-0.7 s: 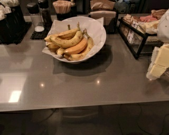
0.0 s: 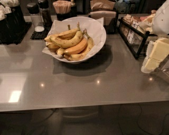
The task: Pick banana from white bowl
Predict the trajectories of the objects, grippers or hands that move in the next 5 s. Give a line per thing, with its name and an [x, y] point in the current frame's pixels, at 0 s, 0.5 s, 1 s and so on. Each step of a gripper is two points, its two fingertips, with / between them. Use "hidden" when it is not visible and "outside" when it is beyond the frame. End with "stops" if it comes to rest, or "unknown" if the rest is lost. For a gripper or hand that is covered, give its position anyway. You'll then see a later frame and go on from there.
robot gripper: [144, 71]/[140, 26] [137, 66]/[133, 23] [131, 61]/[126, 19] [119, 56]/[118, 19] [112, 54]/[111, 20] [103, 51]/[103, 20] [102, 50]/[101, 21] [98, 51]/[100, 23] [94, 51]/[98, 25] [91, 50]/[95, 28] [89, 45]/[92, 34]

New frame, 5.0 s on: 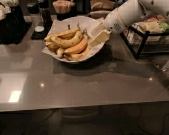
robot gripper: [89, 45]/[92, 34] [88, 45]/[92, 31] [88, 46]/[92, 32] [87, 48]/[92, 35] [87, 50]/[92, 37] [87, 50]/[91, 38] [85, 50]/[89, 39] [83, 49]/[87, 39] [82, 46]/[85, 37] [83, 43]/[86, 36] [87, 42]/[89, 34]

